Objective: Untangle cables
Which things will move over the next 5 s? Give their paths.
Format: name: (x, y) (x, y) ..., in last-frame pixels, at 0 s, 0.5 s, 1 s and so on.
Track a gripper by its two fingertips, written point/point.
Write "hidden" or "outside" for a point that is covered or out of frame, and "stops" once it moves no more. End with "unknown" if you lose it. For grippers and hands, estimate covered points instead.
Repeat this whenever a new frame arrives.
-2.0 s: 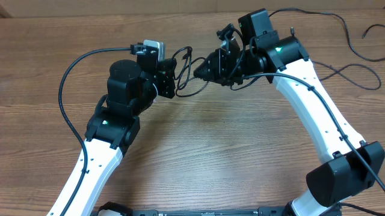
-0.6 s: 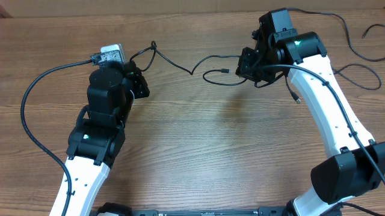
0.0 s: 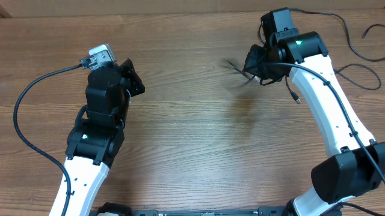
black USB cable: (244, 74) (265, 93) (219, 87) (209, 61) (201, 45) (201, 50) (195, 50) (190, 49) (188, 46) (194, 41) (210, 44)
robot's left gripper: (120, 65)/(130, 61) (132, 66)/(145, 63) (136, 71)/(152, 68) (160, 74)/(179, 81) (174, 78)/(189, 89) (162, 64)/(181, 72) (171, 63)/(187, 73) (173, 64)/(179, 67) (139, 65)/(150, 63) (111, 70)/(125, 66) (108, 72)/(124, 65)
robot's right gripper: (252, 71)/(252, 71) (243, 69)/(243, 69) (213, 65)/(213, 65) (214, 38)/(214, 38) (211, 10)/(211, 10) (211, 15)/(211, 15) (205, 18)/(205, 18) (197, 23)/(197, 23) (206, 16)/(206, 16) (251, 10)/(251, 10) (275, 24)/(275, 24)

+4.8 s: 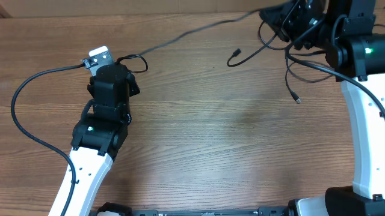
black USB cable: (202, 42) (223, 48) (275, 70) (254, 65) (215, 48) (196, 51) (197, 56) (209, 53) (219, 46) (202, 47) (199, 51)
robot's left gripper: (105, 71)/(120, 66) (144, 64)/(159, 65) (161, 64)/(174, 69) (161, 67)/(176, 72) (164, 73)/(180, 81) (169, 75)/(186, 85) (158, 73)/(173, 76) (173, 70)/(185, 77) (167, 70)/(181, 77) (173, 61)/(188, 72) (169, 59)/(173, 61)
robot's right gripper: (264, 19)/(264, 19) (284, 26)/(284, 26) (286, 33)/(286, 33) (259, 31)/(259, 31) (216, 23)/(216, 23) (203, 24)/(203, 24) (203, 24)/(203, 24) (212, 8)/(212, 8) outside (205, 7)/(205, 7) (195, 12)/(195, 12)

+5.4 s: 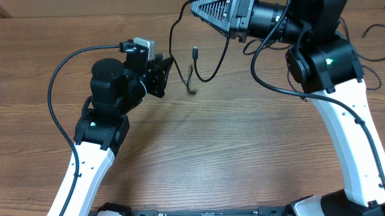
black USB cable: (197, 54) (202, 50) (208, 46) (197, 54) (193, 57) (192, 58) (194, 56) (210, 40) (225, 34) (239, 34) (277, 45)
robot's left gripper: (163, 56)/(172, 59) (172, 59)/(185, 67) (169, 56)/(184, 65) (169, 54)/(184, 62) (161, 51)/(170, 54) (157, 50)/(165, 52) (145, 54)/(153, 54) (138, 58)/(146, 58) (137, 59)/(150, 59) (142, 58)/(154, 58) (141, 57)/(153, 57)
robot's right gripper: (195, 13)/(195, 13) (198, 8)/(198, 8) (209, 5)/(209, 5) (194, 16)/(194, 16) (192, 21)/(192, 21) (188, 30)/(188, 30) (185, 25)/(185, 25) outside outside (316, 0)/(316, 0) (337, 18)/(337, 18)

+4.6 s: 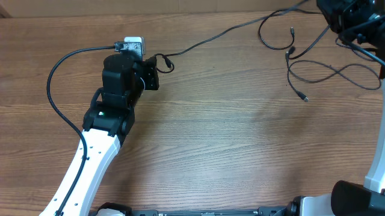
black USB cable: (241, 35) (286, 47) (294, 51) (274, 52) (244, 63) (236, 80) (242, 100) (232, 108) (212, 104) (217, 102) (217, 101)
robot's left gripper: (142, 58)/(154, 58) (136, 55)/(147, 55) (120, 51)/(133, 50) (147, 56)/(162, 58) (151, 60)/(169, 63) (151, 62)/(169, 65) (151, 65)/(169, 68) (151, 65)/(169, 68) (151, 66)/(169, 69) (140, 66)/(160, 65) (112, 79)/(130, 70)
robot's right gripper: (319, 5)/(319, 5) (342, 19)/(342, 19) (344, 22)/(344, 22) (297, 15)/(297, 15) (249, 25)/(249, 25) (267, 41)/(267, 41) (285, 71)/(285, 71) (282, 80)/(282, 80) (265, 90)/(276, 94) (231, 77)/(247, 81) (187, 105)/(201, 101)

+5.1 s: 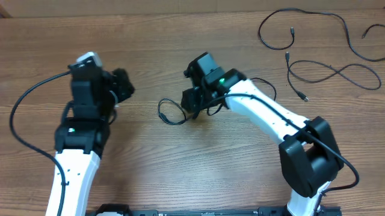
black USB cable: (217, 101) (226, 99) stops
robot's left gripper: (106, 82)/(123, 72) (104, 91)/(122, 79) (104, 91)/(122, 79) (105, 91)/(122, 79) (105, 90)/(123, 79) (105, 90)/(123, 78) (105, 90)/(123, 78) (105, 90)/(123, 78) (117, 83)/(135, 75) (123, 82)/(141, 76) (132, 80)/(150, 79)
robot's right gripper: (183, 108)/(194, 104) (167, 134)/(173, 127) (174, 134)/(179, 127) (170, 127)/(175, 119) (174, 123)/(178, 118) (176, 126)/(180, 121) (176, 126)/(179, 122) (176, 126)/(178, 121) (177, 124)/(177, 124) (176, 128)/(177, 127) (174, 129)/(178, 124)

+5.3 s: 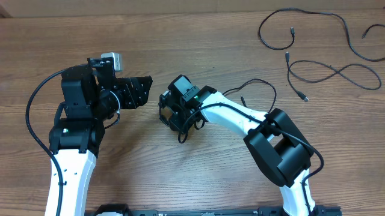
black USB cable: (227, 100) (228, 101) (229, 103) (217, 107) (214, 108) (211, 114) (211, 114) (210, 113) (209, 113) (204, 110) (202, 106)
robot's left gripper: (132, 80)/(151, 79) (132, 80)/(151, 79) (131, 80)/(151, 79) (131, 78)/(151, 77) (133, 76)/(151, 76) (146, 79)/(161, 82) (155, 83)/(164, 85) (164, 85)/(167, 86) (162, 83)/(162, 83) (153, 80)/(153, 80) (158, 73)/(158, 73)
robot's right gripper: (174, 130)/(178, 125) (172, 130)/(172, 130) (172, 129)/(172, 129) (169, 117)/(169, 117) (170, 116)/(170, 116) (168, 119)/(168, 119) (170, 118)/(170, 118) (171, 119)/(171, 119) (173, 116)/(173, 116) (174, 112)/(174, 112) (185, 107)/(188, 103)

